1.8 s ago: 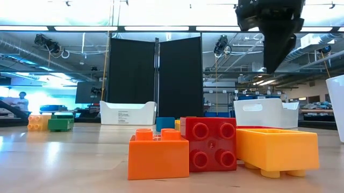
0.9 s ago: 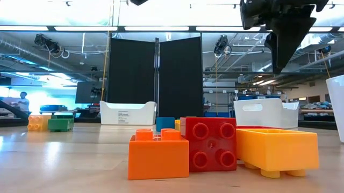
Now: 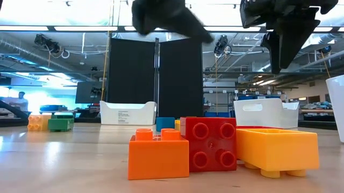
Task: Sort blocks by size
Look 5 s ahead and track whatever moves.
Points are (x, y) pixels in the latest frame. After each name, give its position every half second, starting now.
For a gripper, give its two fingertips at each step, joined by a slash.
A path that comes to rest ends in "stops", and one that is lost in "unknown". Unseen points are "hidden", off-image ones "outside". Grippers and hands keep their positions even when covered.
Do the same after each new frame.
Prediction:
orange toy brick: (159, 155) (159, 155) (159, 155) (157, 153) (152, 106) (234, 46) (319, 12) hidden hidden hidden hidden
robot's left gripper: (210, 45)/outside (180, 112)/(219, 98) (160, 141)/(186, 152) (153, 167)/outside (154, 119)/(161, 124) (235, 58)/(255, 48) (324, 18)/outside outside outside outside (256, 29)/(292, 6)
robot's right gripper: (283, 69)/(276, 74) (282, 69)/(275, 74) (279, 68)/(272, 74) (280, 68)/(273, 73) (293, 65)/(284, 70) (305, 51)/(294, 57) (306, 43)/(301, 49) (303, 45)/(298, 51) (303, 45)/(298, 51) (303, 45)/(298, 51) (293, 42)/(291, 49)

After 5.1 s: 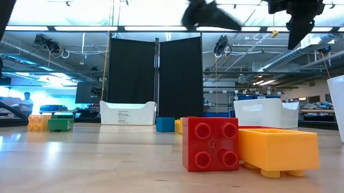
robot's left gripper: (240, 31)/(270, 5) (143, 51)/(144, 27) (88, 66)/(78, 53) (77, 64)/(69, 52) (77, 63)/(72, 50) (78, 63)/(78, 52) stops
robot's right gripper: (291, 42)/(290, 49) (261, 54)/(264, 61) (210, 73)/(220, 78) (184, 80)/(194, 83) (206, 108)/(211, 107) (205, 108)/(213, 109) (207, 117)/(217, 117) (205, 116)/(216, 117) (204, 114)/(215, 116) (204, 117)/(215, 118) (210, 119)/(220, 119)

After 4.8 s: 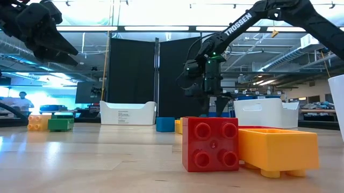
small yellow toy brick: hidden hidden hidden (209, 110) (183, 84) (161, 76) (144, 96) hidden hidden hidden hidden
robot's left gripper: (78, 64)/(77, 54) (78, 64)/(77, 54) (78, 64)/(77, 54) (78, 64)/(77, 55) (78, 63)/(77, 55) (79, 63)/(77, 54) (81, 59)/(81, 48) (83, 57)/(83, 45) (83, 56)/(83, 43) (81, 59)/(82, 49) (81, 59)/(82, 47)
robot's right gripper: (206, 118)/(218, 118) (210, 122)/(221, 121) (212, 121)/(218, 121) (205, 108)/(212, 108) (178, 70)/(184, 72) (151, 66)/(157, 70) (137, 95)/(142, 98) (137, 93)/(143, 96) (143, 88)/(149, 92) (173, 73)/(179, 77) (191, 62)/(198, 65)

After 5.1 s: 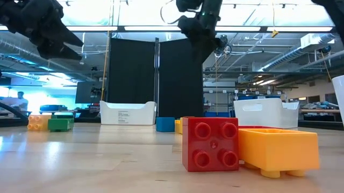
small green toy brick: (63, 122) (63, 122) (63, 122) (63, 122) (63, 122) (63, 122) (62, 122) (62, 122) (64, 117) (86, 103) (124, 75)
robot's left gripper: (82, 58)/(83, 45) (85, 53)/(86, 39) (87, 50)/(89, 32) (86, 76)/(99, 61) (73, 92)/(90, 85) (59, 114)/(77, 113) (58, 127)/(73, 130) (63, 129)/(72, 131) (78, 122)/(82, 123) (92, 112)/(97, 112) (132, 79)/(137, 76)
robot's right gripper: (193, 61)/(200, 64) (215, 63)/(222, 69) (257, 73)/(262, 78) (288, 76)/(293, 82) (288, 74)/(292, 80) (284, 73)/(289, 79) (282, 72)/(286, 78) (280, 70)/(285, 78) (280, 70)/(285, 77) (282, 71)/(285, 78) (299, 73)/(301, 78)

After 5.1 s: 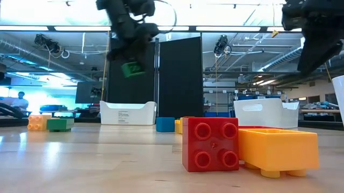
small green toy brick: (133, 69) (195, 67) (248, 79) (257, 97) (255, 101) hidden hidden hidden hidden hidden hidden
robot's left gripper: (141, 74)/(146, 72) (203, 68)/(208, 66) (256, 71)/(261, 68) (260, 94)/(266, 91) (255, 92)/(263, 89) (254, 80)/(263, 76) (236, 56)/(243, 52) (210, 57)/(215, 53) (143, 54)/(147, 48) (106, 55)/(105, 47) (93, 66)/(91, 61)
robot's right gripper: (301, 72)/(302, 77) (303, 69)/(305, 74) (297, 64)/(300, 71) (298, 63)/(301, 71) (298, 63)/(301, 71) (297, 64)/(300, 71) (292, 63)/(295, 70) (282, 58)/(287, 67) (273, 50)/(278, 61) (263, 51)/(272, 66) (248, 44)/(259, 61)

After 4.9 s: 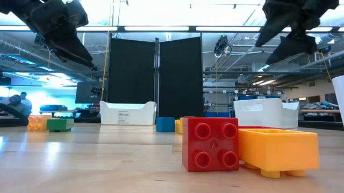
small yellow toy brick: hidden hidden hidden hidden hidden hidden hidden hidden (209, 94) (202, 45) (171, 44)
robot's left gripper: (93, 66)/(92, 61) (93, 69)/(89, 64) (83, 68)/(76, 60) (81, 67)/(73, 59) (81, 67)/(73, 59) (81, 68)/(73, 59) (80, 68)/(72, 60) stops
robot's right gripper: (256, 48)/(266, 64) (202, 33)/(214, 48) (189, 57)/(208, 66) (189, 94)/(211, 97) (186, 100)/(209, 103) (182, 119)/(206, 121) (186, 128)/(208, 129) (189, 127)/(202, 128) (207, 93)/(218, 94) (201, 44)/(208, 47) (156, 43)/(161, 47)

